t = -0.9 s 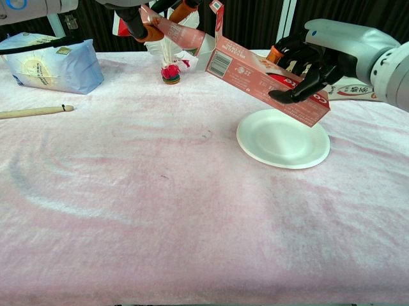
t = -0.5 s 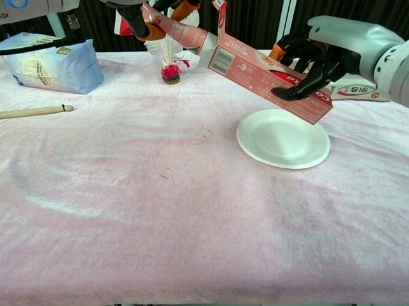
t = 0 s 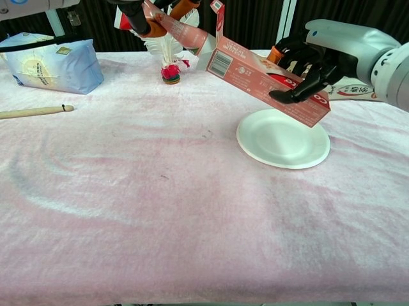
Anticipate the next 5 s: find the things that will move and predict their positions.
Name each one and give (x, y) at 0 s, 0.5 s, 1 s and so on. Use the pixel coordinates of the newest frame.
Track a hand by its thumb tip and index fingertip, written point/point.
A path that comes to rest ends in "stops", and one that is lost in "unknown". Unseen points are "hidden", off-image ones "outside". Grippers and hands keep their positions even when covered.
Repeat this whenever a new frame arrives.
pink Colgate toothpaste box: (267, 79) (265, 75) (272, 54) (281, 35) (295, 13) (331, 0) (347, 0) (335, 52) (320, 113) (312, 131) (306, 137)
pink toothpaste tube: (176, 30) (178, 29) (198, 11) hidden hidden hidden hidden hidden hidden hidden hidden
left robot hand: (164, 32)/(173, 17) (167, 32)/(174, 17) (190, 20)/(197, 3) outside outside outside outside (89, 9)/(96, 0) outside outside outside
right robot hand: (270, 94)/(268, 62) (268, 90)/(268, 57) (273, 68)/(279, 38) (282, 47)/(291, 20) (289, 19)/(304, 0) outside outside (330, 77)/(337, 47) (319, 124)/(321, 96) outside outside

